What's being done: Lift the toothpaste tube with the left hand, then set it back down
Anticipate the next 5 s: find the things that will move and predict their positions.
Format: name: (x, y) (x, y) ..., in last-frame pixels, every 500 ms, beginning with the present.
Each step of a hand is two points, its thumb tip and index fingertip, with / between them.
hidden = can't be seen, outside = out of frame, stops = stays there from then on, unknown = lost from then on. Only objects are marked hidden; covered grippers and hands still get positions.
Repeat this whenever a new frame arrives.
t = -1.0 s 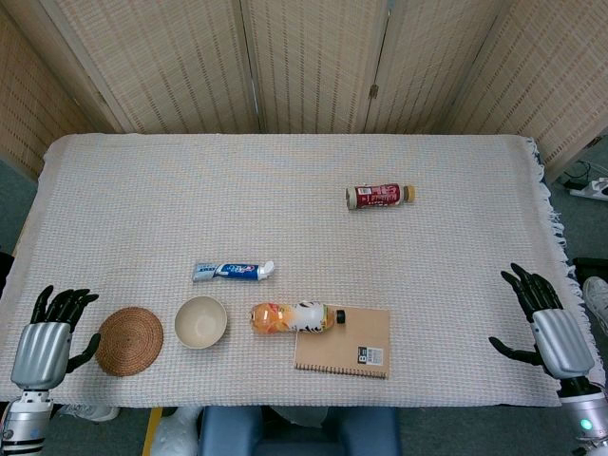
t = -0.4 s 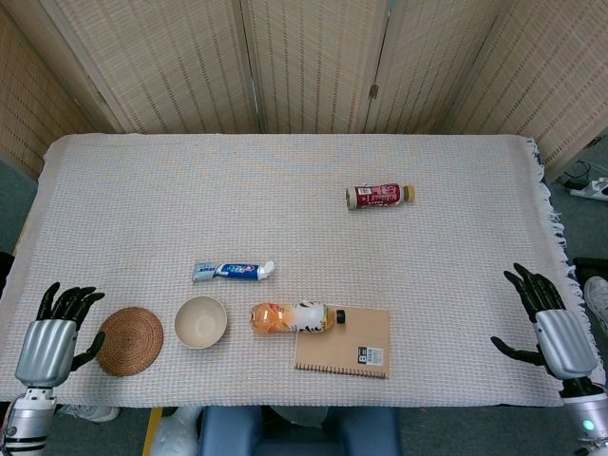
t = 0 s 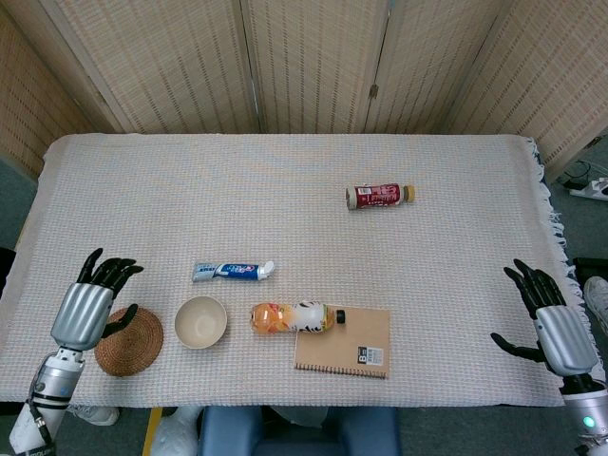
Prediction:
blue and white toothpaste tube: (233, 272) (233, 272) (233, 272) (233, 272) (233, 275) (238, 267) (248, 261) (270, 273) (282, 280) stops
left hand: (135, 305)/(143, 269) (212, 280)/(225, 248) (231, 278)/(246, 248) (220, 284)/(229, 260) (219, 283)/(225, 266) (224, 277)/(228, 263) (233, 270)/(239, 257) (255, 280)/(260, 269) (265, 286)/(270, 274) stops
right hand: (492, 334)/(504, 269) (492, 331)/(504, 264) (493, 330)/(505, 263) (493, 331)/(505, 264) (495, 331)/(508, 264) (494, 330)/(507, 263) (477, 329)/(484, 261) (403, 316)/(388, 266) (343, 313)/(320, 272) (335, 314)/(312, 275) (337, 313)/(319, 276)

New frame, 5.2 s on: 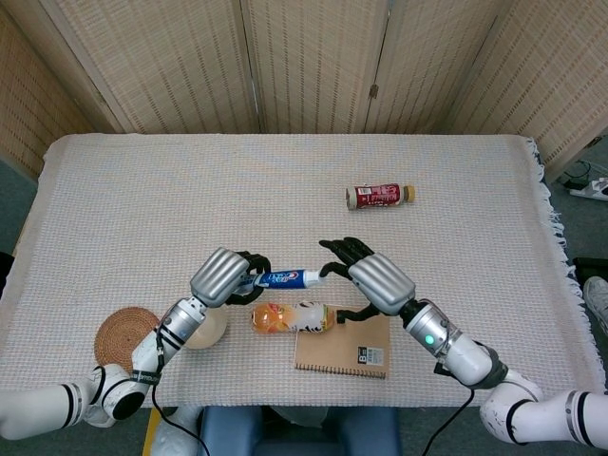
blue and white toothpaste tube: (279, 280) (277, 278) (279, 276) (280, 275) (280, 274) (279, 272) (277, 271) (264, 274) (246, 269) stops
left hand: (260, 287)/(266, 275) (259, 286)/(263, 273) (262, 285)/(266, 272) (264, 284)/(268, 271) (265, 284)/(269, 270) (264, 283)/(268, 269) (262, 282)/(265, 268) (250, 284)/(253, 271) (228, 275)/(235, 253) (195, 272)/(205, 233) (147, 275)/(152, 235)
right hand: (337, 313)/(321, 276) (335, 312)/(317, 243) (307, 311)/(296, 236) (288, 304)/(277, 230) (281, 296)/(270, 222) (283, 289)/(271, 214) (288, 286)/(275, 211) (319, 277)/(310, 198) (352, 281)/(351, 200) (404, 295)/(409, 218) (458, 312)/(463, 240)

